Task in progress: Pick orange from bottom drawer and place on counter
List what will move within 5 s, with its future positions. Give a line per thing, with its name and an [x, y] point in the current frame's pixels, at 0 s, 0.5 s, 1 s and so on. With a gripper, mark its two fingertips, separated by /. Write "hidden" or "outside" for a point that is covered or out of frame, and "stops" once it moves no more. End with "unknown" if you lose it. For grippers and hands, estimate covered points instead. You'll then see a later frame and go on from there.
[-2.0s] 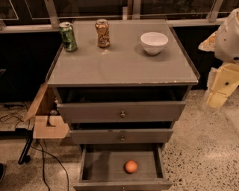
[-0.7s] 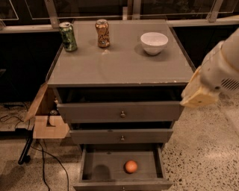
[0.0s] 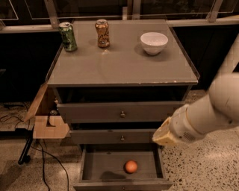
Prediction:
robot gripper with yellow fingers: [153, 136]/[153, 140] [144, 150]/[144, 154] [143, 151]/[143, 155] [139, 161]/[139, 164] [136, 157]/[135, 160] [134, 158]/[134, 161] [132, 159]/[132, 162] [134, 158]/[134, 161] [137, 157]/[137, 160] [139, 158]/[138, 162] [139, 157]/[137, 165]

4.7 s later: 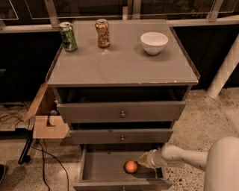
robot gripper with yellow fingers: [139, 159]/[138, 162] [139, 156]/[137, 167] [139, 153]/[135, 171] [139, 152]/[135, 173] [138, 153]/[134, 173] [138, 153]/[134, 175] [138, 156]/[134, 177] [135, 155]/[132, 176] [131, 154]/[129, 175] [131, 156]/[129, 174] [131, 158]/[129, 173]

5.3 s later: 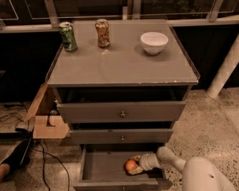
orange: [131, 166] [132, 166] [137, 162] [141, 158] [142, 158] [143, 156] [145, 152] [146, 146] [149, 138] [153, 118] [152, 100]
robot gripper with yellow fingers: [130, 159]/[129, 173] [131, 159]/[129, 173] [136, 154]/[134, 169] [140, 150]/[138, 166] [141, 149]/[139, 166] [142, 147]/[140, 165] [143, 142]/[142, 162] [144, 136]/[143, 156] [147, 128]/[146, 149] [150, 107]/[148, 130] [150, 87]/[148, 113]

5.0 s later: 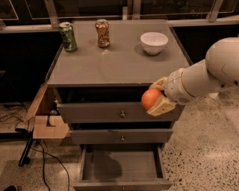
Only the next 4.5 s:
orange: [152, 100] [146, 86] [139, 73] [133, 62] [128, 58] [126, 60] [126, 61] [126, 61] [125, 62] [126, 60]
robot gripper with yellow fingers: [150, 87]/[148, 113] [144, 74]/[141, 98] [138, 62]/[134, 84] [133, 52]/[127, 72] [128, 49]/[121, 68] [127, 52]/[120, 69] [127, 53]/[119, 69] [127, 53]/[119, 69] [126, 53]/[118, 70] [132, 47]/[119, 76]

